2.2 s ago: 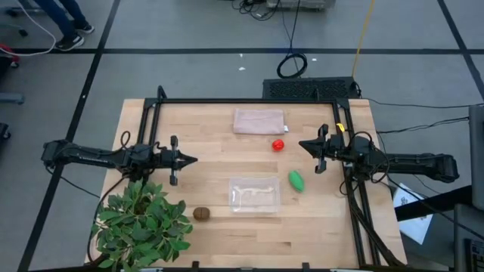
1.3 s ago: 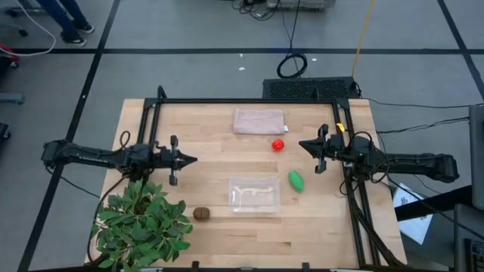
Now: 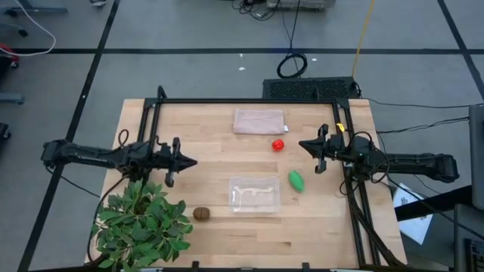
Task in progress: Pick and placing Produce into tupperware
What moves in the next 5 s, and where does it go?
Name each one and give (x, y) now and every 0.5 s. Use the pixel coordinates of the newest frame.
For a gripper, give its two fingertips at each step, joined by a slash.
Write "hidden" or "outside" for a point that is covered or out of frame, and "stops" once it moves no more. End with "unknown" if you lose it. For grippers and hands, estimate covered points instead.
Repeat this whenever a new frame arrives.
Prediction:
robot's left gripper: (198, 163)/(198, 164) (208, 163)/(207, 168) (214, 177)/(213, 181) (218, 191)/(216, 195) (221, 203)/(219, 207) (220, 207)/(217, 211) (219, 202)/(213, 211) (215, 193)/(207, 209) (210, 195)/(203, 212) (209, 198)/(202, 215) (211, 204)/(201, 220)

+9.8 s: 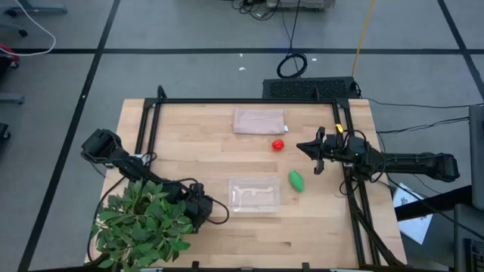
brown kiwi: hidden hidden hidden hidden hidden hidden hidden (210, 179) (210, 171) (209, 162) (203, 159)
robot's left gripper: (205, 204)/(202, 222) (204, 205)/(201, 223) (204, 206)/(202, 223) (204, 207)/(202, 218) (205, 202)/(202, 213) (208, 195)/(205, 208) (210, 186)/(206, 198) (216, 177)/(211, 190) (215, 167)/(211, 179) (217, 161)/(212, 173) (205, 154)/(201, 167)

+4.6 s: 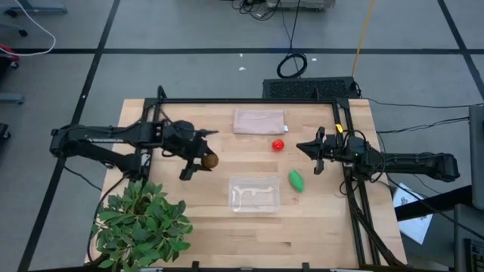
brown kiwi: (209, 160) (201, 158) (192, 156) (191, 157) (191, 157) (189, 154) (187, 151) (185, 147) (184, 141) (183, 132) (199, 134)
robot's left gripper: (215, 158)/(212, 169) (202, 154)/(199, 166) (199, 153)/(196, 165) (198, 153)/(196, 165) (199, 154)/(197, 166) (198, 152)/(196, 164) (195, 147)/(193, 160) (193, 141)/(191, 155) (190, 133)/(189, 148) (192, 126)/(190, 141) (208, 129)/(205, 145)

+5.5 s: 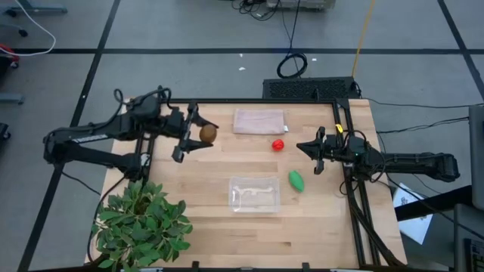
brown kiwi: (208, 134) (217, 137) (226, 144) (233, 149) (244, 158) (247, 167) (248, 175) (249, 183) (250, 188) (247, 191) (247, 195)
robot's left gripper: (218, 128)/(213, 143) (227, 132)/(222, 147) (235, 139)/(230, 154) (242, 146)/(236, 159) (253, 154)/(247, 166) (258, 169)/(253, 181) (254, 174)/(249, 186) (254, 183)/(249, 194) (254, 185)/(250, 196) (250, 187)/(247, 199) (250, 192)/(247, 203)

